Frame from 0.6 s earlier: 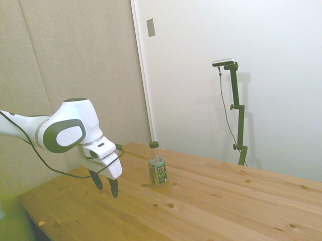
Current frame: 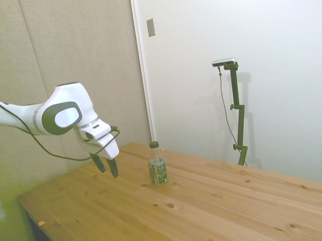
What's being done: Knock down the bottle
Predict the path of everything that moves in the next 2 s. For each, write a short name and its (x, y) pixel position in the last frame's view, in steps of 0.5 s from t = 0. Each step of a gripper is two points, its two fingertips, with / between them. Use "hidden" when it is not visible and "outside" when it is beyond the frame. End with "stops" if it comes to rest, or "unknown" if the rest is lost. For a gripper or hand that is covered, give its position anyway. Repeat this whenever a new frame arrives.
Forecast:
clear bottle with green label: (157, 166) (157, 166) (158, 165) (163, 163) (169, 162)
gripper: (115, 176)/(103, 170) (137, 158)/(130, 156) (149, 153)/(147, 152) (158, 146)/(158, 146) unknown

